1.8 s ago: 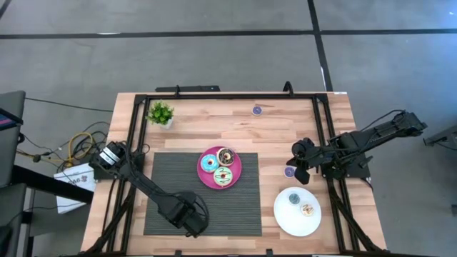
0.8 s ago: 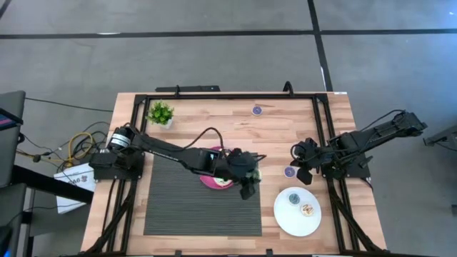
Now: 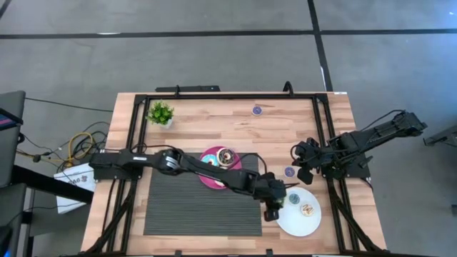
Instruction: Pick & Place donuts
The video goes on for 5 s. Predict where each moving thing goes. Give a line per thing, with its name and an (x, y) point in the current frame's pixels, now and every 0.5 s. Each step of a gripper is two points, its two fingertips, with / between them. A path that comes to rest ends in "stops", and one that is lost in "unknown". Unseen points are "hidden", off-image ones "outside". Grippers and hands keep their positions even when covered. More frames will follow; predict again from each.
robot's left gripper: (282, 198)/(284, 207) (286, 198)/(286, 208) (286, 199)/(286, 209) (287, 203)/(287, 212) (286, 200)/(286, 213) (284, 197)/(284, 212) (274, 185)/(275, 196) (242, 171)/(242, 171) (205, 156)/(205, 156) (181, 152)/(181, 152) (176, 153)/(176, 153)

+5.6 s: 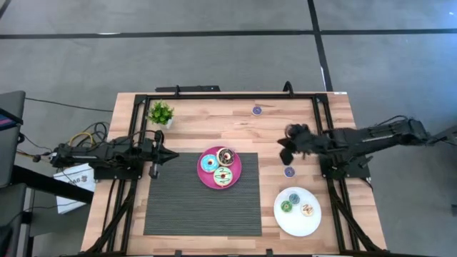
robot's right gripper: (279, 142)/(279, 142) (252, 100)/(253, 100) (256, 103)/(264, 97) (249, 109)/(262, 102) (251, 117)/(261, 111) (252, 117)/(259, 113) (252, 116)/(258, 114) (256, 116)/(262, 113) (279, 153)/(284, 151) (298, 186)/(303, 183) (299, 213)/(304, 209)

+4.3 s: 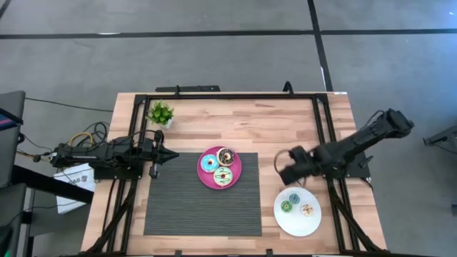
robot's right gripper: (291, 174)/(297, 171) (302, 203)/(307, 200) (295, 218)/(300, 214) (294, 218)/(300, 214) (293, 220)/(302, 214) (297, 217)/(306, 210) (290, 204)/(298, 197) (274, 185)/(278, 177) (285, 178)/(288, 172) (292, 171)/(299, 164) (286, 170)/(298, 163)

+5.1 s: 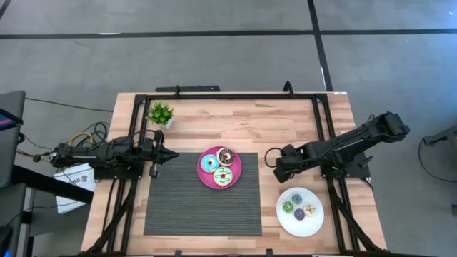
robot's right gripper: (283, 173)/(294, 166) (282, 175)/(294, 169) (284, 174)/(291, 170) (284, 174)/(290, 171) (291, 195)/(296, 192) (307, 219)/(312, 218) (304, 225)/(310, 223) (305, 227)/(311, 224) (302, 228)/(312, 224) (303, 216)/(314, 212) (286, 204)/(295, 197)

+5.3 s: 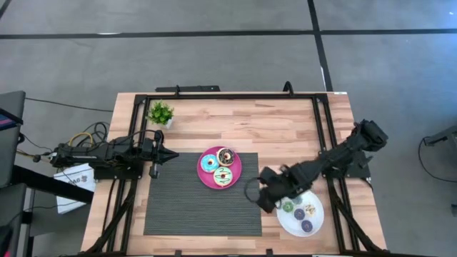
robot's right gripper: (267, 193)/(269, 189) (232, 160)/(232, 160) (223, 156)/(223, 156) (244, 162)/(244, 162) (264, 155)/(264, 155) (275, 150)/(275, 150) (284, 147)/(284, 147) (290, 146)/(290, 146) (285, 148)/(285, 148) stops

